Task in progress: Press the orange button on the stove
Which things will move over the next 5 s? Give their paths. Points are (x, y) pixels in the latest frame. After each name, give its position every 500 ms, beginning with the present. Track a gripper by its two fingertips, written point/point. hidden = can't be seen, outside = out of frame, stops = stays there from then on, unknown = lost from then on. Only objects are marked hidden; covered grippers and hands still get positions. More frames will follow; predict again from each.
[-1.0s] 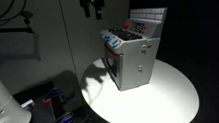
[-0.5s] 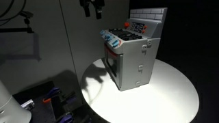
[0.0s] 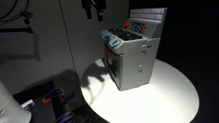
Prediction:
black robot gripper: (90, 19)/(101, 21) (98, 20)/(107, 22) (106, 20)/(114, 22) (113, 20)/(121, 22) (121, 20)/(128, 21) (127, 20)/(134, 21) (132, 21)/(139, 22) (136, 23)/(143, 24) (138, 25)/(146, 26) (139, 26)/(147, 28) (141, 27)/(148, 29)

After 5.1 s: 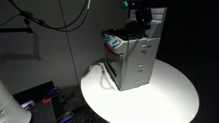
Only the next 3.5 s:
black robot gripper: (141, 27)/(148, 29) (142, 27)/(150, 29) (143, 27)/(151, 29) (143, 27)/(150, 28) (140, 26)/(147, 27) (134, 24)/(141, 24) (121, 21)/(128, 22) (106, 16)/(113, 15)

